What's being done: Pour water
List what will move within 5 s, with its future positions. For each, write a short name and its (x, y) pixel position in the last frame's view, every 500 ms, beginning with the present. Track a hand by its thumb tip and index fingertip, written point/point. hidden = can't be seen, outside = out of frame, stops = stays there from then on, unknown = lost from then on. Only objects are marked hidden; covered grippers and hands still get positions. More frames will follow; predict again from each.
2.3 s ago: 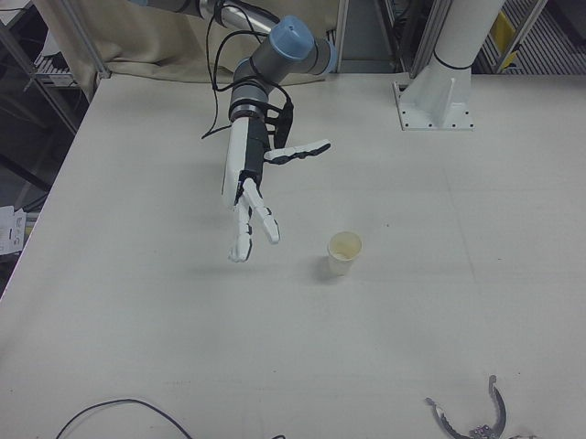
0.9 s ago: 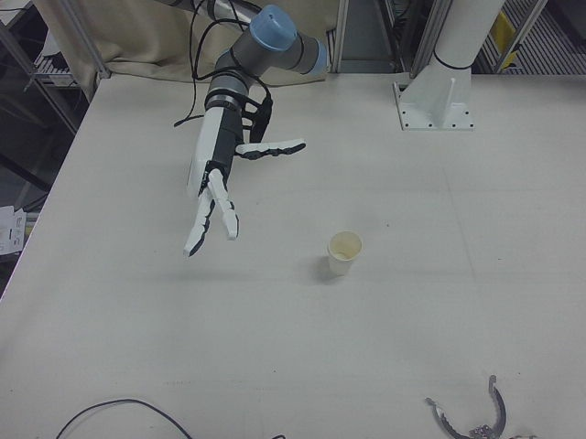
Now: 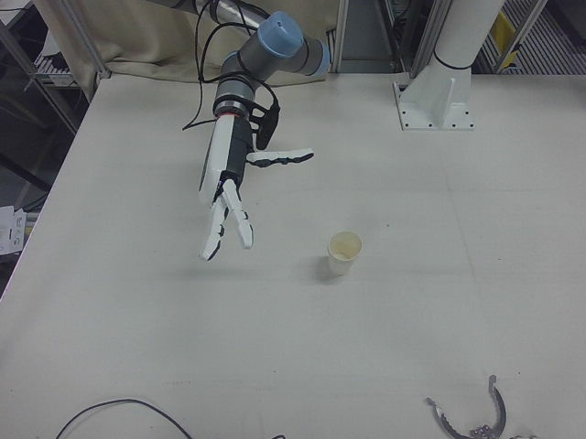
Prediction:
left robot hand: (312, 154)/(248, 247) (315, 154)/(251, 247) (313, 155)/(250, 248) (310, 156)/(247, 249) (308, 156)/(245, 249) (307, 156)/(243, 249) (305, 155)/(241, 248) (307, 167)/(242, 257) (309, 188)/(244, 272) (312, 208)/(247, 287) (332, 213)/(278, 286)

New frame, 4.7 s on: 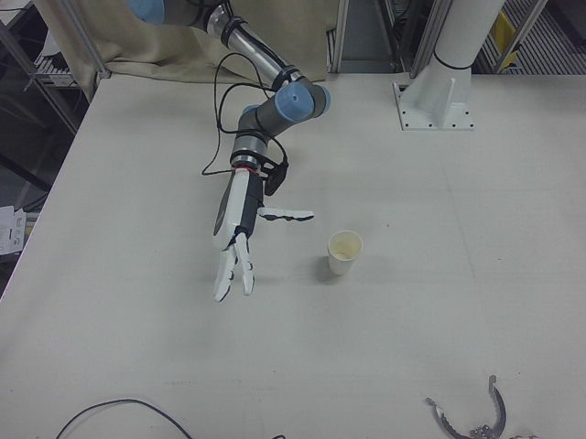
cream plastic cup: (343, 252) (343, 252) (343, 252) (343, 252) (343, 252) (343, 252) (345, 252) (348, 252) (351, 252) (353, 248) (356, 244)
left robot hand: (313, 216)/(248, 293) (342, 211)/(294, 282) (361, 206)/(322, 275) (364, 207)/(324, 275) (364, 213)/(326, 279) (364, 220)/(327, 283) (368, 225)/(335, 284) (373, 229)/(345, 284) (377, 234)/(354, 284) (380, 234)/(357, 277) (382, 234)/(359, 269)

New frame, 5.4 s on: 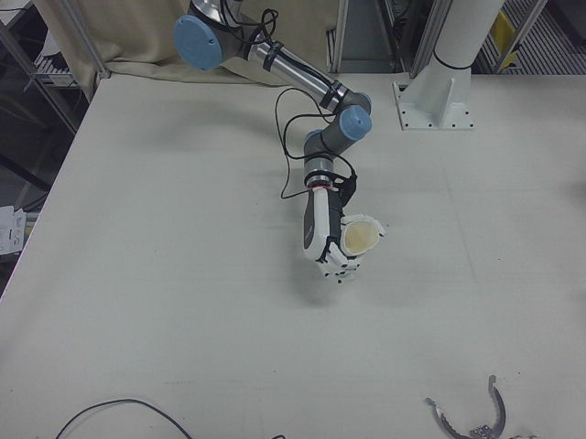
cream plastic cup: (357, 241) (389, 217) (421, 193) (451, 173) (475, 161) (470, 168) (465, 175) (438, 184) (399, 193) (363, 201) (359, 204)
beige mug: hidden hidden hidden (472, 187) (476, 189) (505, 205) (534, 221) hidden hidden hidden hidden
left robot hand: (384, 233)/(360, 262) (410, 206)/(401, 242) (435, 179)/(442, 222) (480, 155)/(494, 194) (534, 139)/(547, 165) (517, 151)/(526, 179) (501, 163)/(505, 194) (472, 175)/(466, 208) (436, 187)/(414, 223) (402, 199)/(367, 236) (396, 202)/(361, 239)
right robot hand: outside outside outside (461, 167)/(455, 198) (464, 169)/(458, 200) (489, 184)/(488, 216) (515, 199)/(518, 232) outside outside outside outside

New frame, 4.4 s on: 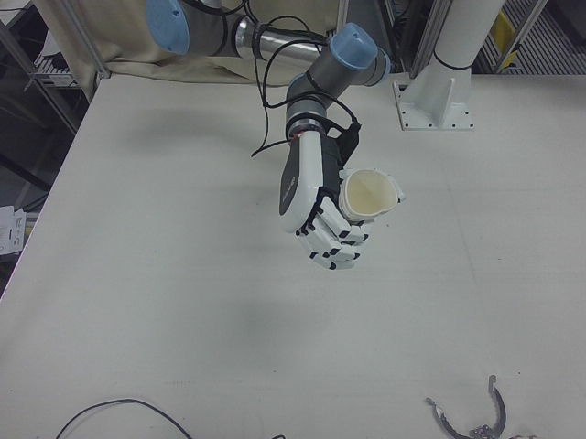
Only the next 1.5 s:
cream plastic cup: (363, 201) (359, 204) (355, 207) (353, 209)
left robot hand: (403, 198)/(367, 236) (397, 202)/(362, 239) (391, 206)/(356, 242) (388, 208)/(353, 243)

